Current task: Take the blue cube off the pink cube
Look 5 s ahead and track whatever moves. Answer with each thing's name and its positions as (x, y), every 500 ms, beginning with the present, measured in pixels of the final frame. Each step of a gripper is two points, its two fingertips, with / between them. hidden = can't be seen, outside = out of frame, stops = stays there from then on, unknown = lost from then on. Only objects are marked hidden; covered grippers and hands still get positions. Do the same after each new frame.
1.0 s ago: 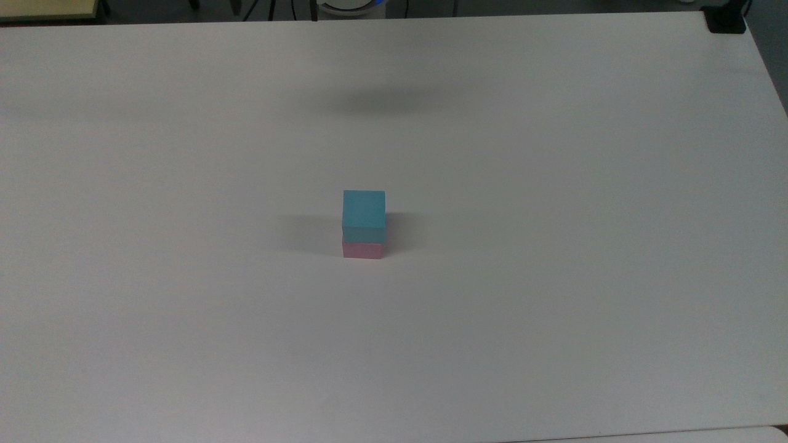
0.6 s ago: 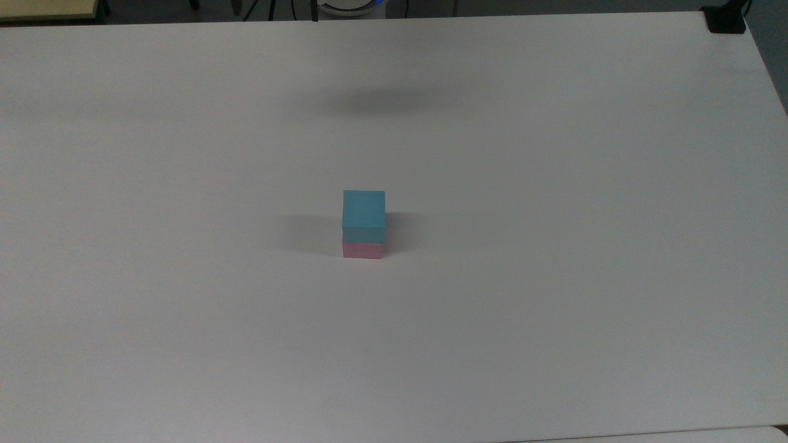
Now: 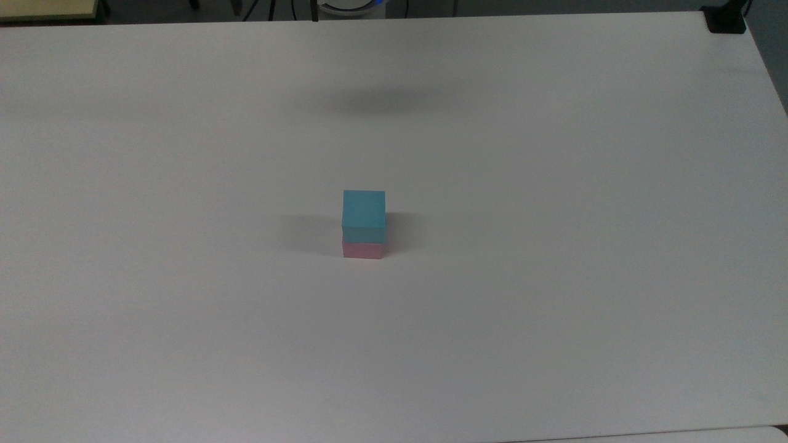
blue cube: (364, 217) (364, 217) (364, 217) (364, 217) (364, 217) (364, 217) (364, 217) (366, 217) (386, 216) (462, 196) (477, 199)
black two-finger gripper: outside outside (251, 52)/(326, 46) (293, 118)/(364, 122) (311, 164)/(377, 174) (327, 188)/(390, 201) (332, 197)/(393, 212) (341, 205)/(390, 217) (363, 206)/(408, 214) (439, 189)/(485, 188) (457, 192)/(499, 191)

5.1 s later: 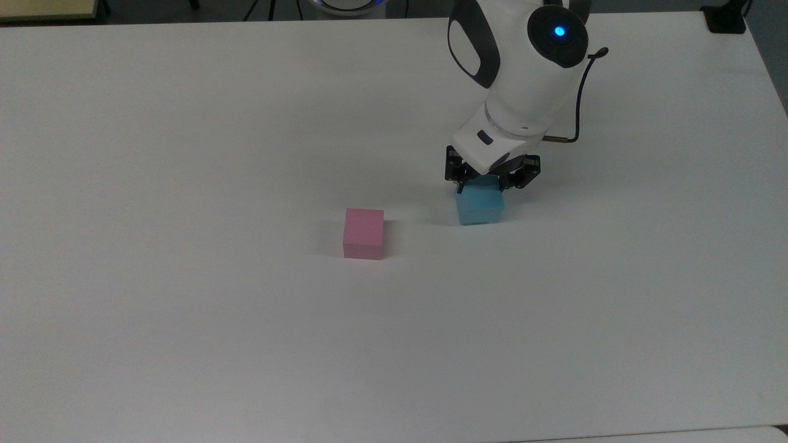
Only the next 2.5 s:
black two-finger gripper: (459, 193)/(501, 192) (450, 188)/(506, 196) (421, 156)/(482, 169) (310, 54)/(384, 64) (260, 25)/(338, 26) (245, 20)/(324, 19)

